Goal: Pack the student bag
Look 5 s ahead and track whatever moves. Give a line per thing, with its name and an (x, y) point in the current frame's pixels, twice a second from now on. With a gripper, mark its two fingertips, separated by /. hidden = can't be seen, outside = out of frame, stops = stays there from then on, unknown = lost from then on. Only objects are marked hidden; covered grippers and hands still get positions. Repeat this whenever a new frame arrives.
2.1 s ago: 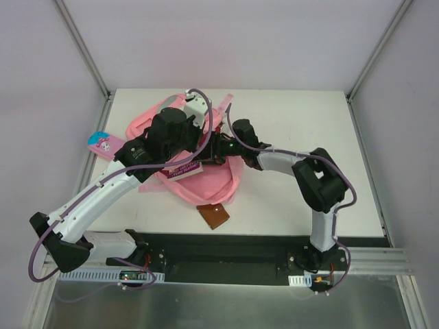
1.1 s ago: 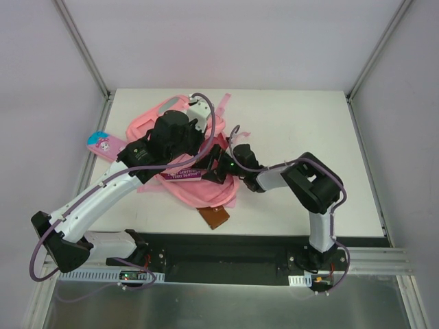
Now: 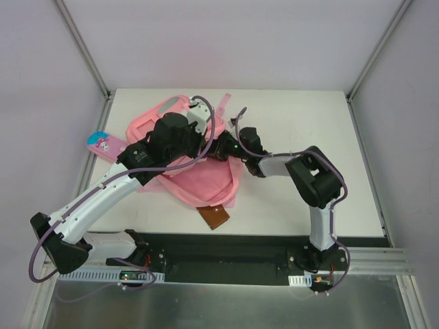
pink backpack: (187, 150) (187, 150) (187, 151) (187, 151) (187, 152) (187, 152) (187, 152) (190, 147) (209, 134) stops
robot's left gripper: (205, 140)/(205, 140) (207, 142)/(208, 143) (209, 145)/(210, 145) (212, 150)/(212, 150) (219, 163)/(220, 164) (204, 151)/(224, 165) (185, 148)/(209, 160) (184, 150)/(208, 161) (181, 154)/(206, 162) (163, 156)/(187, 155) (168, 151)/(188, 147)
robot's right gripper: (198, 150)/(199, 152) (194, 146)/(197, 151) (207, 154)/(214, 162) (226, 165)/(237, 172) (237, 171)/(252, 176) (244, 171)/(261, 177) (224, 179)/(239, 189) (235, 170)/(236, 171) (257, 136)/(263, 147) (260, 133)/(273, 143) (239, 165)/(251, 172)

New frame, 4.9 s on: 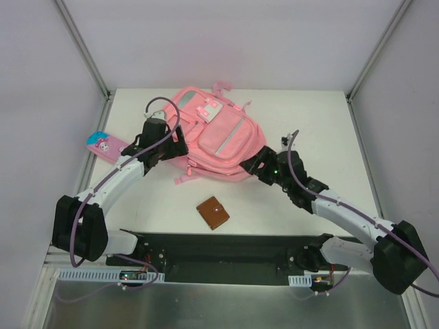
robot's left gripper: (167, 152)/(188, 148) (177, 147)/(187, 145) (175, 146)/(187, 144) (180, 143)/(182, 143) (182, 141)/(183, 141) (183, 142)/(184, 141) (184, 141)/(185, 141) (185, 139)/(185, 139) (186, 138)/(187, 138) (188, 140)/(189, 140) (190, 144)/(191, 144)
robot's right gripper: (241, 163)/(253, 170) (217, 167)/(226, 172) (200, 170)/(211, 174) (206, 162)/(218, 166) (193, 172)/(203, 175) (178, 169)/(190, 171) (178, 163)/(188, 166) (179, 159)/(186, 161) (188, 159)/(188, 159) (196, 162)/(196, 162) (205, 168)/(205, 168)

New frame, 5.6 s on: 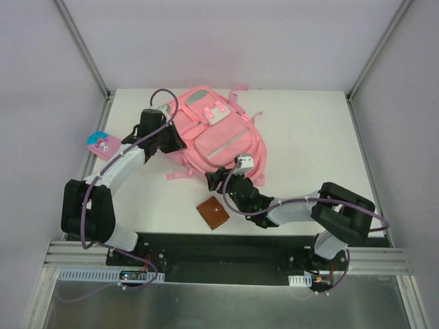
robot's left gripper: (186, 146)/(186, 146) (186, 146)/(187, 146) (186, 145)/(187, 145) (187, 143)/(188, 143) (188, 144)/(189, 143) (189, 144)/(190, 144) (186, 151)/(201, 148) stops
robot's right gripper: (207, 173)/(219, 172) (185, 175)/(196, 177) (186, 168)/(195, 173) (192, 167)/(196, 168) (198, 168)/(198, 168) (202, 170)/(202, 170) (206, 171)/(206, 171) (189, 177)/(203, 180) (191, 170)/(197, 176) (197, 168)/(201, 171) (203, 165)/(203, 165)

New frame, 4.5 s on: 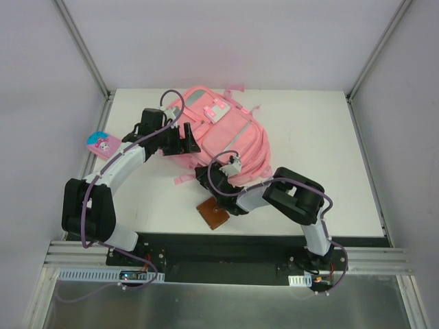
pink backpack: (217, 134) (218, 131) (221, 130) (223, 129) (226, 129) (223, 130) (221, 131) (218, 135) (216, 136) stops
robot's left gripper: (184, 151)/(200, 149) (184, 152)/(200, 150) (186, 152)/(202, 150) (190, 155)/(205, 152) (195, 156)/(206, 154) (188, 155)/(201, 152) (182, 149)/(200, 147) (210, 161)/(227, 168) (208, 179)/(228, 177) (215, 175)/(229, 168) (217, 170)/(217, 170)
robot's right gripper: (197, 168)/(201, 171) (203, 165)/(203, 165) (208, 168)/(208, 168) (214, 171)/(215, 171) (234, 173)/(235, 173) (258, 170)/(258, 170) (258, 175)/(259, 175) (247, 184)/(247, 184) stops

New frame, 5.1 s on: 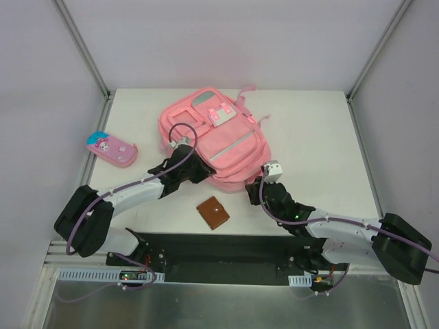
pink backpack: (215, 138) (206, 142) (202, 144) (202, 145) (200, 144) (198, 142) (194, 139) (192, 138) (192, 138) (192, 138) (195, 131)
robot's left gripper: (211, 171)/(212, 170) (183, 167)/(184, 166) (168, 169)/(182, 159) (189, 186)/(203, 176) (184, 194)/(199, 182) (186, 180)/(187, 180) (174, 170)/(174, 170) (165, 169)/(165, 168) (164, 168)/(164, 168) (164, 169)/(165, 168) (175, 163)/(175, 163)
robot's right gripper: (247, 185)/(248, 185) (246, 181)/(247, 181) (243, 182)/(243, 182) (235, 180)/(235, 179) (231, 180)/(231, 180) (228, 181)/(228, 181) (237, 170)/(237, 170) (240, 163)/(240, 163) (241, 148)/(241, 148) (239, 144)/(241, 144) (244, 139)/(254, 142)

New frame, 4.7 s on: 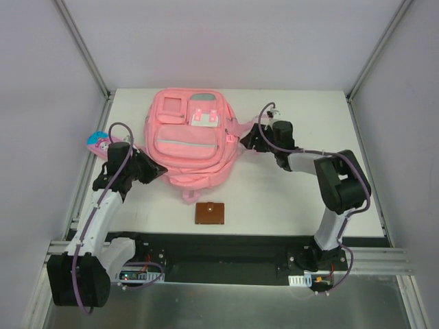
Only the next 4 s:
pink backpack: (191, 138) (200, 126) (212, 126) (226, 137) (222, 132) (220, 131) (218, 133) stops
robot's left gripper: (166, 168)/(167, 168) (180, 152)/(181, 152) (206, 159)/(207, 159) (221, 174)/(221, 174) (194, 159)/(194, 159) (191, 155)/(191, 155) (184, 164)/(191, 163) (172, 164)/(192, 161) (183, 206)/(202, 202)
robot's right gripper: (241, 140)/(252, 142) (242, 155)/(252, 158) (263, 180)/(273, 184) (281, 160)/(292, 167) (262, 162)/(272, 165) (234, 207)/(243, 208) (218, 208)/(229, 209) (218, 208)/(233, 209) (248, 185)/(264, 192)

